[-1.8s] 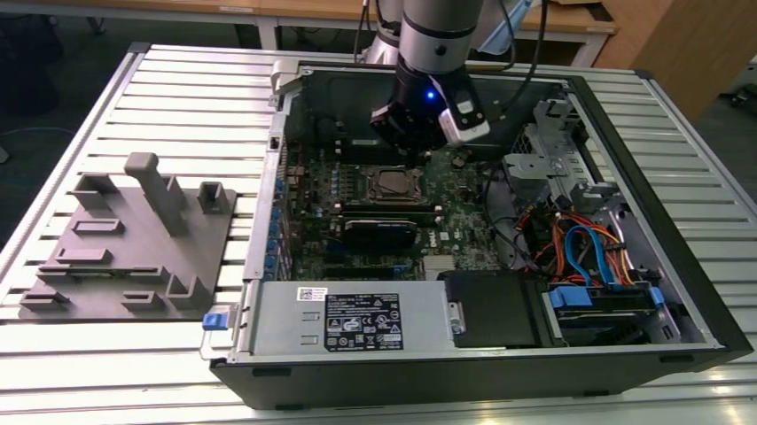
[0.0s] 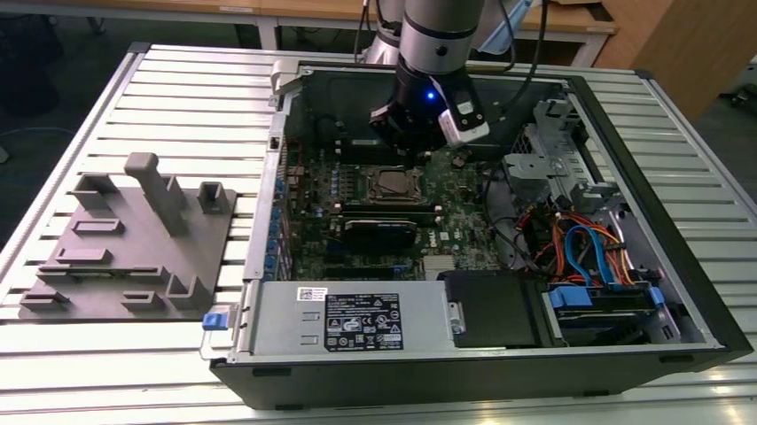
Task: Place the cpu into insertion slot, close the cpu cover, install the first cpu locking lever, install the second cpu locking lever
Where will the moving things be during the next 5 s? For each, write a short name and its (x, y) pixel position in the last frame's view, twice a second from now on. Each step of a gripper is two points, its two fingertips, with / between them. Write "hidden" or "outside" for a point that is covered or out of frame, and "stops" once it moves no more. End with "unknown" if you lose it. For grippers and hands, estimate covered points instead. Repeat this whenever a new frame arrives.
gripper: (406, 170)/(406, 170) (407, 171)/(406, 171) (407, 171)/(406, 171) (407, 171)/(406, 171) (407, 171)/(407, 171) (407, 175)/(407, 175) (406, 180)/(406, 180) stops

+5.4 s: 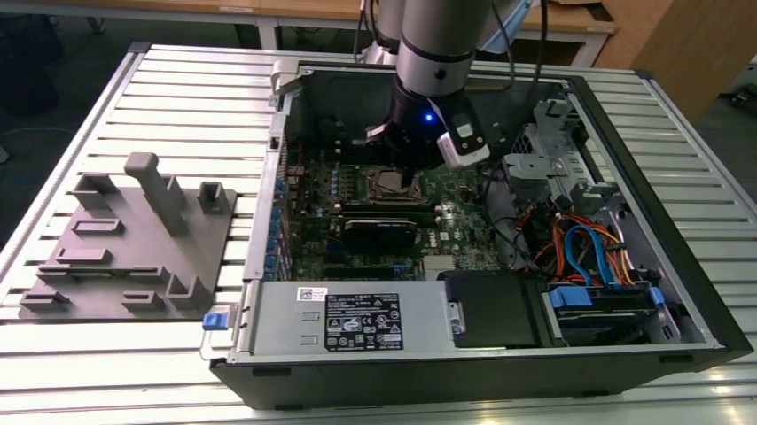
metal cpu locking lever: (415, 189) (413, 189) (410, 189) (406, 189) (403, 190) (400, 191) (397, 192) (394, 193) stops
gripper: (404, 188)/(403, 188) (403, 193)/(403, 193) (399, 195)/(399, 195) (395, 197)/(395, 197) (389, 197)/(389, 197) (384, 198)/(384, 198) (382, 200)/(382, 200) (379, 202)/(379, 202) stops

